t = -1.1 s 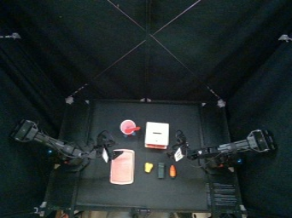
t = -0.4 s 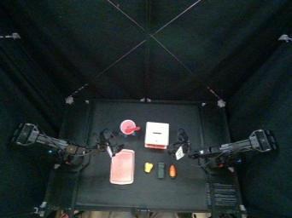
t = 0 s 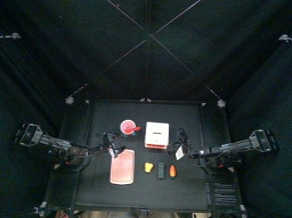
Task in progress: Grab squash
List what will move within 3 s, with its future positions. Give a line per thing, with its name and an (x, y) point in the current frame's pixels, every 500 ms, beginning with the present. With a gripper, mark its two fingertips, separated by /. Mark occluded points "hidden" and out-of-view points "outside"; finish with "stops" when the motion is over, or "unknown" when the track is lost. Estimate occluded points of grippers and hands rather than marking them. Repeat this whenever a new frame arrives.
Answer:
robot's left gripper: (125, 137)/(128, 147) (130, 150)/(134, 159) (136, 159)/(143, 168) (145, 168)/(152, 176) (146, 165)/(153, 173) (143, 162)/(151, 169) (141, 161)/(149, 167)

